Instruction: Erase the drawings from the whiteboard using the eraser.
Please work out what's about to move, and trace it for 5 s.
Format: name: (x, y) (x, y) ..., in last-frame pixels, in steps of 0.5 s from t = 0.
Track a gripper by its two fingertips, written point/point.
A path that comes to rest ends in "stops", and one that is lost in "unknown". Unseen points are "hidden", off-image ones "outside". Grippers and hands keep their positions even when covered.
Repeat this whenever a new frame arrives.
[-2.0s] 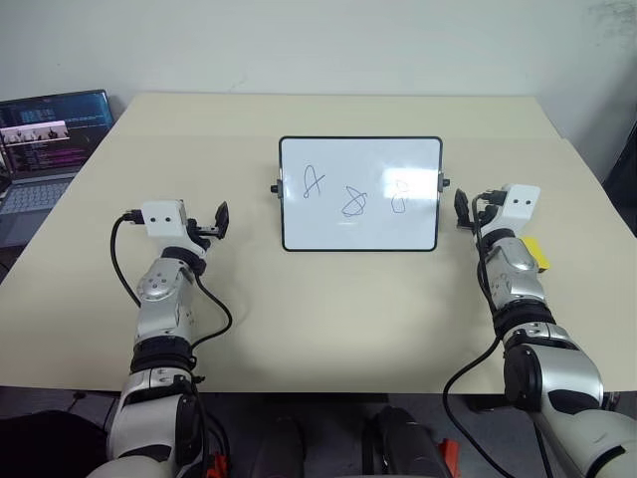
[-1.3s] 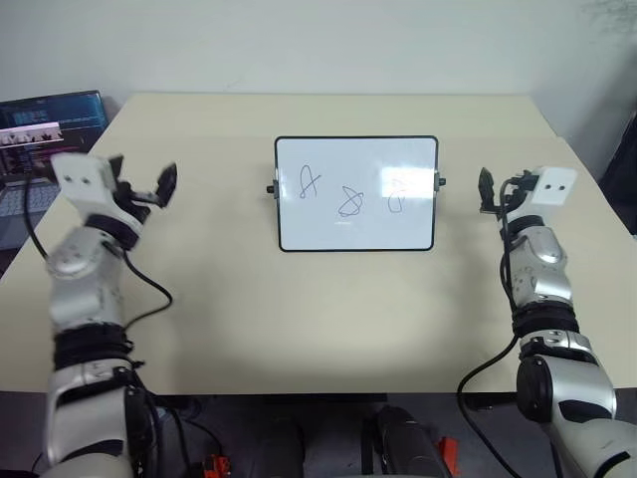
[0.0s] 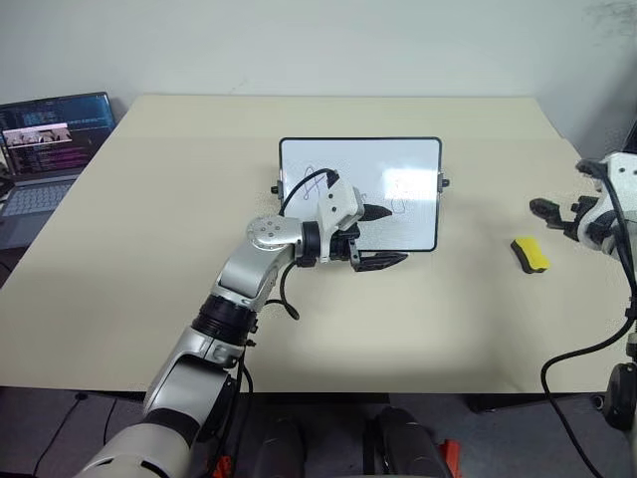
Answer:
yellow and black eraser: (530, 255) (530, 255) (530, 255) (530, 255) (529, 254) (517, 232) (431, 143) (357, 148) (329, 146) (315, 150) (320, 156)
left gripper: (392, 212)/(408, 256) (417, 236)/(432, 280) (410, 237)/(426, 280) (404, 237)/(421, 279) (397, 235)/(414, 277) (305, 198)/(327, 235) (241, 207)/(270, 236) (237, 201)/(268, 232) (235, 193)/(267, 227) stops
right gripper: (530, 204)/(544, 219) (521, 236)/(532, 245) (517, 248)/(522, 253) (524, 252)/(525, 257) (522, 251)/(523, 256) (511, 230)/(513, 236) (425, 145)/(431, 148) (352, 151)/(361, 146) (322, 150)/(334, 141) (307, 155)/(321, 144) (312, 162)/(327, 151)

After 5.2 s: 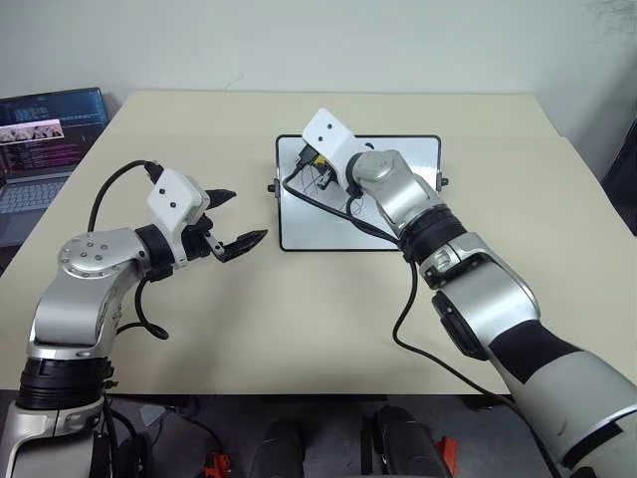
yellow and black eraser: (322, 158) (306, 197) (308, 195) (317, 179) (308, 195) hidden hidden (304, 153) (363, 169) (438, 189) (451, 189)
left gripper: (237, 194)/(268, 230) (238, 196)/(270, 232) (238, 195)/(270, 231) (239, 193)/(271, 229) (239, 193)/(271, 230) (239, 193)/(271, 230) (239, 196)/(271, 232) (240, 196)/(271, 233) (245, 193)/(274, 232) (252, 189)/(279, 231) (252, 190)/(279, 231)
right gripper: (314, 164)/(329, 153) (298, 203)/(313, 191) (300, 200)/(316, 188) (308, 185)/(323, 173) (300, 202)/(315, 190) (301, 193)/(316, 181) (312, 169)/(328, 157) (300, 161)/(314, 147) (357, 176)/(370, 161) (433, 198)/(445, 180) (445, 198)/(458, 180)

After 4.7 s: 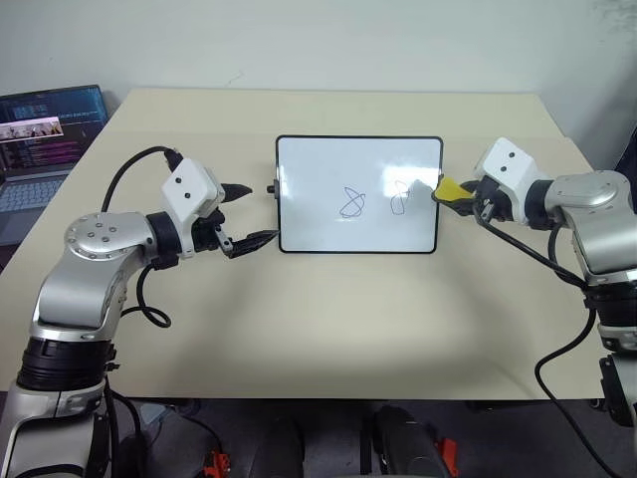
yellow and black eraser: (452, 194) (450, 186) (455, 180) (430, 179) (384, 175) (358, 179) (350, 221) (361, 201) (355, 218) (360, 229) (411, 217)
left gripper: (253, 189)/(280, 231) (252, 191)/(278, 232) (251, 189)/(278, 230) (255, 190)/(281, 230) (270, 193)/(293, 235) (276, 198)/(299, 238) (274, 199)/(296, 240) (274, 199)/(297, 239) (274, 198)/(297, 239) (272, 197)/(295, 239) (256, 197)/(281, 237)
right gripper: (447, 203)/(459, 185) (443, 195)/(457, 176) (446, 190)/(461, 170) (423, 189)/(436, 169) (377, 183)/(388, 166) (351, 186)/(364, 171) (342, 226)/(356, 213) (353, 207)/(367, 194) (347, 224)/(361, 211) (353, 235)/(367, 221) (406, 224)/(419, 208)

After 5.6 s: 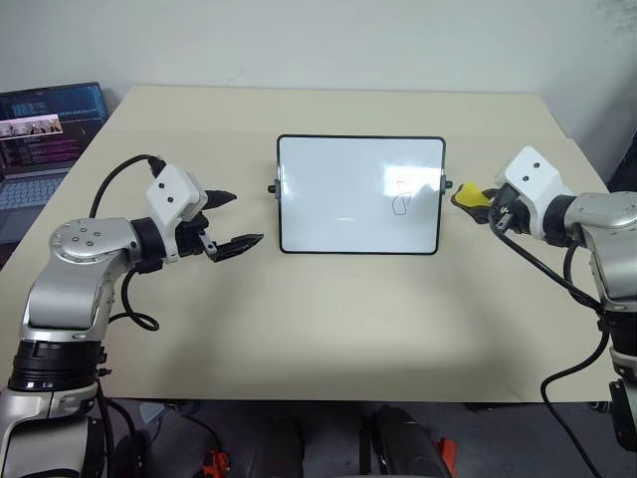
yellow and black eraser: (472, 201) (467, 192) (454, 186) (440, 178) (415, 182) (402, 194) (391, 215) (410, 187) (393, 183) (511, 196) (549, 242)
left gripper: (237, 197)/(264, 235) (237, 195)/(264, 234) (237, 190)/(264, 230) (237, 184)/(265, 224) (237, 181)/(266, 222) (237, 182)/(265, 223) (237, 183)/(265, 223) (239, 182)/(266, 223) (255, 179)/(280, 221) (361, 197)/(377, 243) (416, 223)/(428, 270)
right gripper: (469, 210)/(481, 192) (463, 201)/(476, 183) (450, 195)/(463, 177) (436, 188)/(449, 170) (412, 191)/(424, 175) (397, 201)/(410, 186) (385, 221)/(399, 208) (403, 193)/(416, 180) (388, 192)/(399, 175) (503, 199)/(510, 200) (542, 242)/(545, 248)

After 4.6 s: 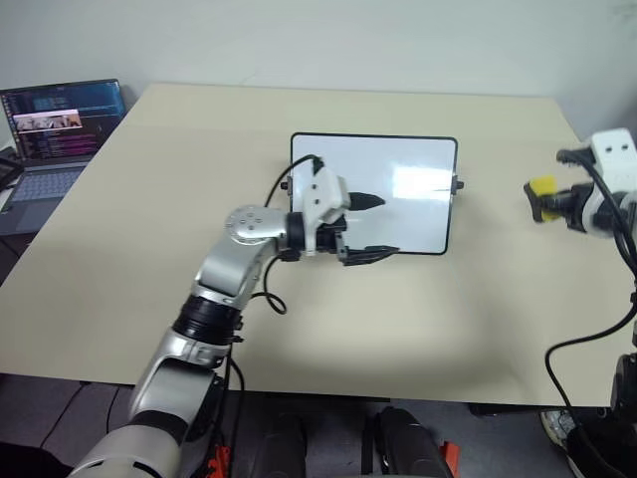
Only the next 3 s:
yellow and black eraser: (542, 199) (550, 253) (540, 254) (535, 256) (535, 256) hidden (527, 252)
left gripper: (386, 202)/(400, 249) (423, 228)/(435, 276) (416, 227)/(429, 273) (386, 213)/(404, 256) (263, 157)/(298, 184) (219, 179)/(261, 186) (221, 206)/(263, 210)
right gripper: (533, 200)/(538, 206) (544, 252)/(546, 258) (527, 249)/(533, 257) (509, 240)/(524, 248) (492, 200)/(529, 200) (478, 202)/(518, 203) (452, 208)/(493, 209)

